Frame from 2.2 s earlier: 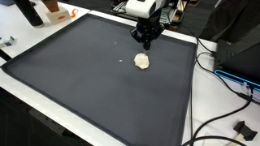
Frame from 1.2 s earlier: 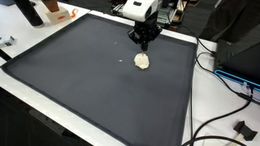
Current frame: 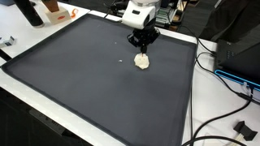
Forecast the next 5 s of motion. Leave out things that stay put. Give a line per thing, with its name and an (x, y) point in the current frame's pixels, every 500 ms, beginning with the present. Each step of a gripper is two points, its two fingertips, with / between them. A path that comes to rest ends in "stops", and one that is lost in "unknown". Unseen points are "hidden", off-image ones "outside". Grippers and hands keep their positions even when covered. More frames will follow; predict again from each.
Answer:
thin wooden stick: (143, 56) (143, 55) (143, 53) (142, 46) (142, 40) (142, 36) (142, 35) (143, 33) (142, 36) (134, 43) (126, 48)
gripper: (141, 51)/(144, 50) (141, 51)/(144, 50) (141, 49)/(144, 48) (141, 41)/(144, 40) (141, 33)/(143, 33) (141, 29)/(144, 28) (141, 25)/(144, 25) (141, 25)/(144, 24) (142, 29)/(145, 29) (137, 36)/(139, 36) (129, 42)/(131, 43)

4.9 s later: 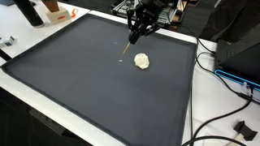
thin wooden stick: (127, 47) (123, 51) (122, 52) (123, 54) (125, 56) (126, 57) (126, 57) (127, 56) (128, 52) (133, 47) (138, 41)
gripper: (130, 40)/(133, 41) (127, 45)/(129, 47) (126, 47)/(128, 48) (128, 50)/(130, 52) (130, 52)/(132, 54) (130, 54)/(132, 55) (131, 54)/(133, 55) (131, 52)/(133, 54) (132, 47)/(135, 49) (136, 40)/(139, 41) (140, 32)/(143, 33)

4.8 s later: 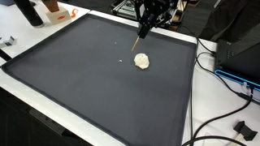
thin wooden stick: (136, 43) (141, 39) (145, 39) (148, 41) (151, 44) (153, 45) (154, 46) (156, 47) (155, 48) (153, 50) (150, 52)
gripper: (139, 35)/(142, 36) (143, 30)/(146, 31) (144, 28)/(147, 28) (144, 28)/(147, 28) (149, 36)/(152, 36) (149, 39)/(152, 38) (150, 41)/(152, 39) (151, 41)/(153, 40) (150, 44)/(152, 42) (147, 45)/(150, 44) (145, 47)/(147, 45)

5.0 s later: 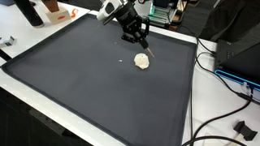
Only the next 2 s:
thin wooden stick: (150, 52) (151, 52) (149, 48) (146, 45) (144, 41)
gripper: (145, 47)/(147, 45) (145, 47)/(148, 46) (146, 46)/(148, 45) (144, 41)/(146, 41) (142, 34)/(145, 34)

